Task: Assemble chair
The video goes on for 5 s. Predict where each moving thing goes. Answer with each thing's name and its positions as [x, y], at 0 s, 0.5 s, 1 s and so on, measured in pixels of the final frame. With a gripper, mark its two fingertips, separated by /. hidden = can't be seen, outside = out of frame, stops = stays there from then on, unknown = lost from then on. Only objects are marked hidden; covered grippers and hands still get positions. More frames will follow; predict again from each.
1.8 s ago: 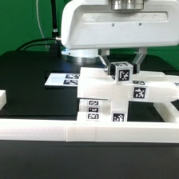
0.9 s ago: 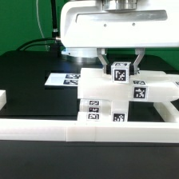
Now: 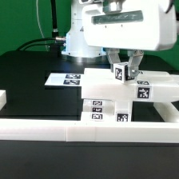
gripper: [119, 73]/[129, 75] [123, 74]/[128, 76] [118, 72]/[137, 76] [109, 72]/[143, 75] [112, 75]/[150, 74] [107, 77]/[144, 74] [118, 76]/[133, 75] [117, 76]/[133, 75] [118, 75]/[132, 76] [120, 75]/[130, 77] [123, 75]/[128, 77]

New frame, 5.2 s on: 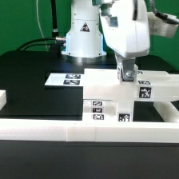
gripper: [124, 75]/[128, 78] [125, 74]/[129, 79] [122, 72]/[140, 78] [107, 74]/[141, 78] [109, 75]/[146, 76] [119, 75]/[135, 76] [121, 75]/[136, 77] [116, 70]/[142, 73] [117, 52]/[149, 53] [121, 47]/[154, 47] [125, 48]/[155, 47]

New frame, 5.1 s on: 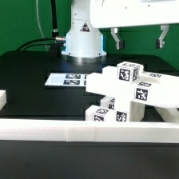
gripper: [124, 49]/[155, 48] [125, 51]/[155, 50] [123, 58]/[151, 57] [123, 60]/[150, 59] [120, 66]/[146, 65] [118, 69]/[143, 69] [116, 75]/[141, 74] [115, 76]/[139, 76] [117, 83]/[141, 82] [117, 84]/[141, 83] [114, 88]/[139, 88]

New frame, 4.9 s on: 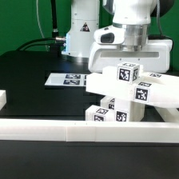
white tagged cube nut: hidden hidden hidden hidden [123, 59] [125, 57] [133, 50] [139, 49] [142, 52] [141, 56] [140, 58]
gripper: [114, 87]/[139, 87] [114, 89]/[138, 89] [121, 89]/[132, 89] [118, 86]/[129, 86] [117, 64]/[128, 63] [120, 58]/[132, 57] [127, 51]/[141, 49] [129, 51]/[142, 50] [138, 54]/[152, 53] [135, 58]/[149, 56] [134, 59]/[148, 58]

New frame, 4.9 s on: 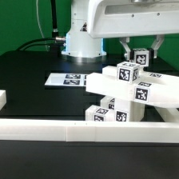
white tagged cube nut: [128, 72] [128, 71] [127, 71] [127, 72] [126, 72] [126, 72] [126, 72] [124, 71] [122, 71] [120, 70] [120, 70]
white tagged cube nut: [140, 58] [143, 60] [142, 60] [141, 61] [140, 61] [140, 61] [140, 61] [140, 61] [142, 61] [143, 62] [143, 62]
gripper: [133, 59]/[147, 58] [136, 61]/[150, 60] [135, 62]/[149, 61] [128, 63]/[156, 60] [123, 58]/[155, 56] [123, 62]/[155, 59] [132, 61]/[146, 60] [132, 61]/[147, 60] [134, 61]/[148, 61] [130, 61]/[153, 62] [130, 60]/[161, 61]

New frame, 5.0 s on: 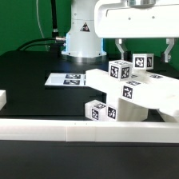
white tagged cube nut: [120, 70] [120, 70] [120, 70] [120, 70] [120, 70] [118, 70] [117, 69] [117, 67] [116, 66] stops
white tagged cube nut: [143, 62] [143, 62] [143, 62] [143, 62] [143, 61] [144, 62] [145, 62] [148, 62] [152, 63] [153, 63] [153, 63]
white chair assembly: [133, 93] [133, 93] [133, 93] [133, 93] [133, 93] [133, 93] [133, 93] [135, 93] [137, 93] stops
gripper: [130, 60]/[161, 61] [128, 62]/[162, 60] [128, 62]/[158, 59] [132, 63]/[155, 59] [138, 62]/[149, 61] [137, 62]/[151, 61] [137, 62]/[152, 62] [140, 62]/[154, 62] [138, 61]/[164, 61] [138, 61]/[172, 59] [138, 62]/[169, 60]

